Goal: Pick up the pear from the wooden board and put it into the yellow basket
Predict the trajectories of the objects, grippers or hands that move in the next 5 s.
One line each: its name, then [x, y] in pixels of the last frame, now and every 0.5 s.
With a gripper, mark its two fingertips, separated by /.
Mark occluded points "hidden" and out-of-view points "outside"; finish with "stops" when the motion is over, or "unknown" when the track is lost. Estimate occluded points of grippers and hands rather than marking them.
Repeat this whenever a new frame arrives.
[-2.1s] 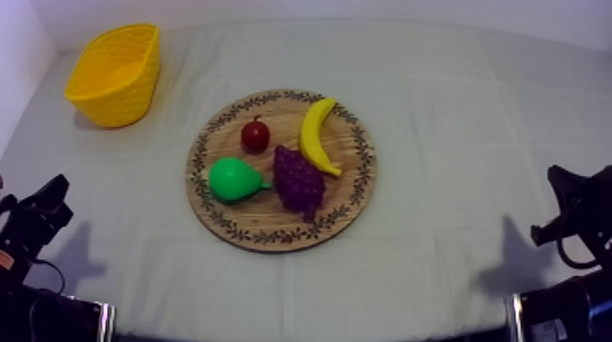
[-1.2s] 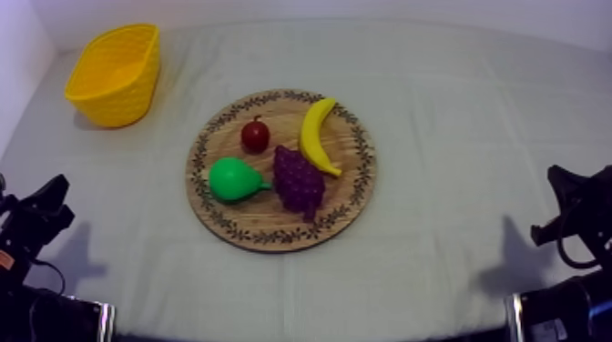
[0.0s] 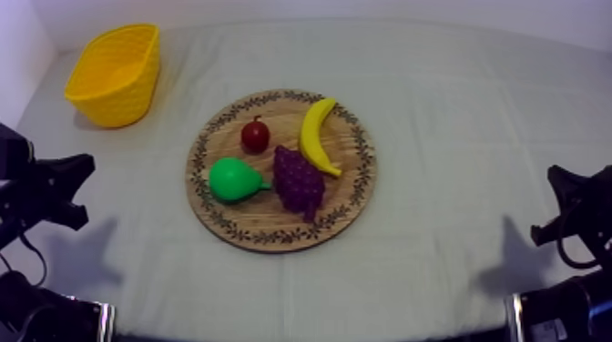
robot's left gripper: [95, 166]/[95, 166] [119, 131]/[119, 131] [146, 87]/[146, 87] [187, 40]/[187, 40] [208, 46]/[209, 46] [222, 60]/[222, 60] [237, 76]/[237, 76] [229, 80]/[230, 82] [210, 75]/[224, 103] [203, 90]/[224, 135] [206, 132]/[224, 174]

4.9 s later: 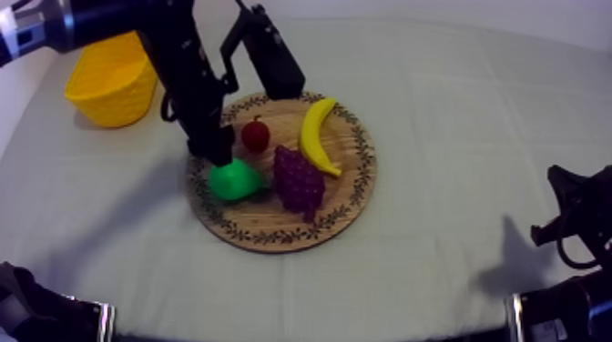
green pear: [235, 180] [235, 180] [235, 180] [235, 181] [235, 168] [236, 126] [237, 84] [235, 85] [229, 80] [202, 56] [154, 30]
robot's left gripper: [205, 125]/[224, 168] [214, 150]/[231, 190] [216, 165]/[234, 209] [221, 172]/[237, 207] [217, 171]/[234, 204] [215, 127]/[236, 163] [210, 82]/[236, 118] [207, 88]/[250, 109] [202, 100]/[254, 106] [180, 71]/[227, 73] [129, 43]/[170, 38]

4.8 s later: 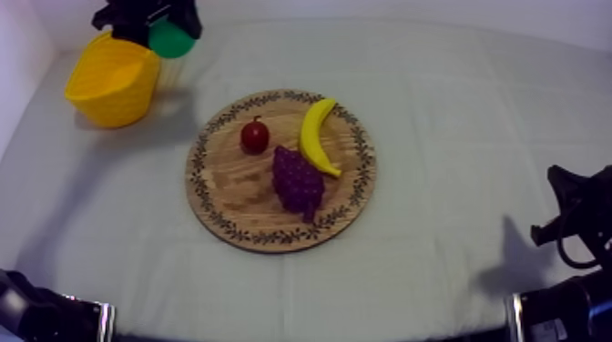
green pear: [172, 34] [127, 23] [94, 19] [89, 29] [98, 45] [111, 59] [116, 70] [125, 79] stops
robot's left gripper: [149, 52]/[193, 49] [100, 36]/[139, 29] [74, 33]/[110, 24] [71, 46]/[106, 38] [82, 57]/[114, 50] [99, 73]/[130, 68] [99, 80]/[136, 75] [93, 76]/[137, 71] [79, 64]/[124, 57] [65, 51]/[112, 42] [54, 55]/[97, 46]

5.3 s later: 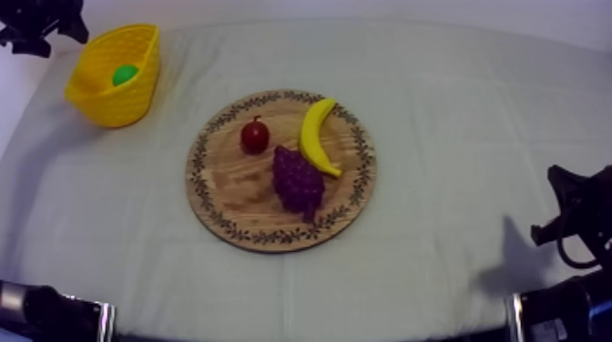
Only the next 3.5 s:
robot's left gripper: [45, 59]/[85, 49] [40, 75]/[73, 68] [30, 82]/[56, 77] [23, 107]/[45, 105] [27, 141]/[44, 139] [45, 177]/[54, 175] [55, 189]/[57, 189] [54, 186]/[55, 186]

